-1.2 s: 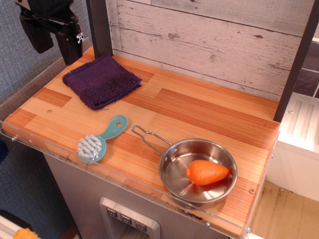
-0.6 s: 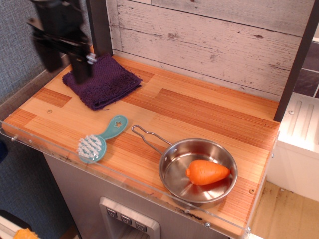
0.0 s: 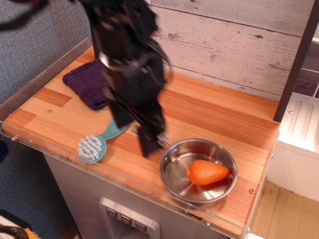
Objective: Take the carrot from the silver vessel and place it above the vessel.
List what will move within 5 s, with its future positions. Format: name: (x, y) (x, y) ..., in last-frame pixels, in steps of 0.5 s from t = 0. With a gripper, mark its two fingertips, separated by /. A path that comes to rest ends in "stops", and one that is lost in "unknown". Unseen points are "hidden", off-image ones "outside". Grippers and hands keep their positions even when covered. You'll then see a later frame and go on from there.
orange carrot: (207, 172) (207, 172) (207, 172) (203, 169) (197, 163) (192, 144) (195, 129) (197, 115) (198, 106) stops
black robot gripper: (124, 125)/(149, 155) (160, 149)/(182, 184) (186, 157)/(208, 193) (189, 157)/(208, 187) (184, 157)/(200, 178) (180, 139)/(197, 157) (182, 125)/(200, 142) (184, 111)/(204, 127) (182, 88)/(205, 105) (149, 61)/(176, 76) (119, 48)/(148, 61)

